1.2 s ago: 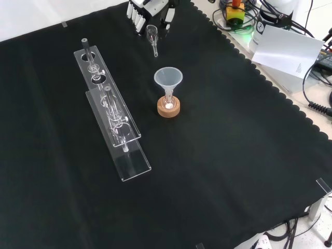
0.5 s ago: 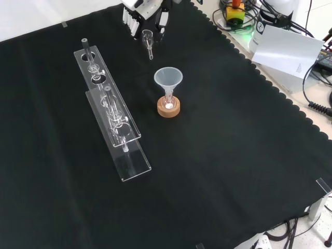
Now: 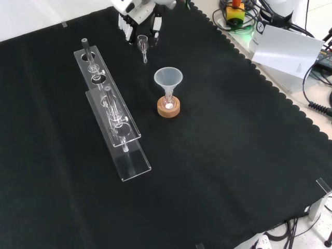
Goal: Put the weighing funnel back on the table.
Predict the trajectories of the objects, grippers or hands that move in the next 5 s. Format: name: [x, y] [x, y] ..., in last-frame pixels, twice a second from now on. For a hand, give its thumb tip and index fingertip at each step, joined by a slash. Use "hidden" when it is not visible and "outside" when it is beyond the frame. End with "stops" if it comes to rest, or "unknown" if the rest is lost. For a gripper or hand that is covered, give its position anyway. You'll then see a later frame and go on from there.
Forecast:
small glass weighing funnel: [143, 47] [141, 58] [140, 67] [141, 73] [141, 78] [141, 81] [142, 83] [141, 84] stops
white five-fingered robot hand: [153, 45]/[133, 44] [149, 56]/[130, 54] [148, 65]/[130, 64] [149, 72]/[131, 71] [149, 77]/[132, 76] [149, 80]/[132, 79] [149, 81]/[132, 81] [149, 83]/[132, 83] [148, 83]/[131, 84] [147, 83]/[129, 86] [146, 80]/[127, 84]

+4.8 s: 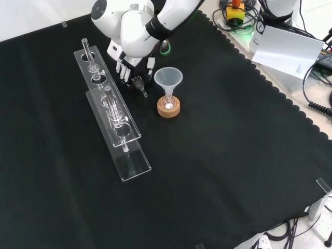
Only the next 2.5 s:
white five-fingered robot hand: [146, 84]/[128, 87] [146, 75]/[125, 79] [146, 67]/[122, 70] [153, 54]/[126, 58] [164, 43]/[137, 46] [172, 38]/[145, 41]

